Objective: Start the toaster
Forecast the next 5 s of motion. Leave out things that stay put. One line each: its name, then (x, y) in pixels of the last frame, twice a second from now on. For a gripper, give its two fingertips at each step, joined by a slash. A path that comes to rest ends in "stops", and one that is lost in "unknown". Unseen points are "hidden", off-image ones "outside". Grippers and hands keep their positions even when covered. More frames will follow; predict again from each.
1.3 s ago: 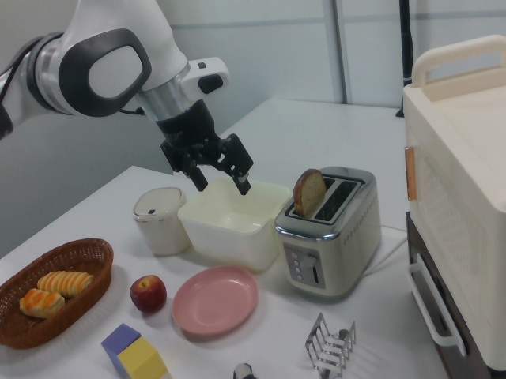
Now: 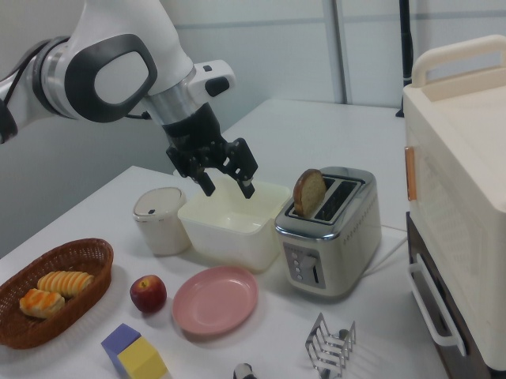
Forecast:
slice of bread: (310, 195) (310, 195) (310, 195) (310, 195) (310, 195) (310, 195) (310, 195) (310, 196) (310, 197) (311, 206) (313, 217)
gray toaster lever: (308, 261) (308, 261) (308, 261) (308, 261) (308, 261) (308, 261) (308, 262) (308, 262) (309, 264) (311, 272) (312, 281)
gripper: (250, 194)/(215, 193) (239, 200)/(231, 199) (236, 206)/(235, 206) (258, 227)/(258, 227) (282, 244)/(282, 244) (294, 251)/(293, 251) (299, 257)/(299, 257) (310, 260)/(309, 260) (312, 263)/(311, 263) (314, 269)/(314, 269) (317, 280)/(316, 280)

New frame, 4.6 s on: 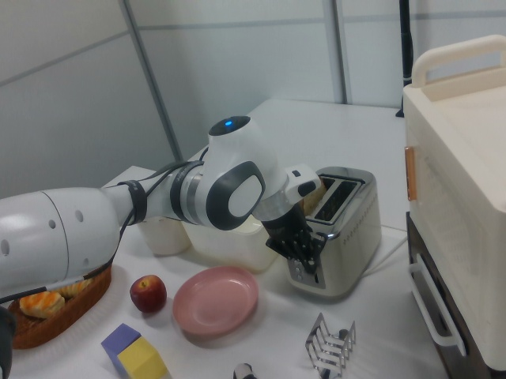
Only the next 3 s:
slice of bread: (311, 207) (313, 218) (314, 220) (313, 214) (310, 195) stops
gray toaster lever: (311, 272) (312, 282) (313, 284) (312, 278) (308, 261) stops
gripper: (314, 270)/(314, 270) (317, 281)/(317, 281) (318, 285)/(317, 285) (318, 284)/(318, 284) (305, 250)/(304, 250) (262, 220)/(261, 220) (219, 200)/(216, 199)

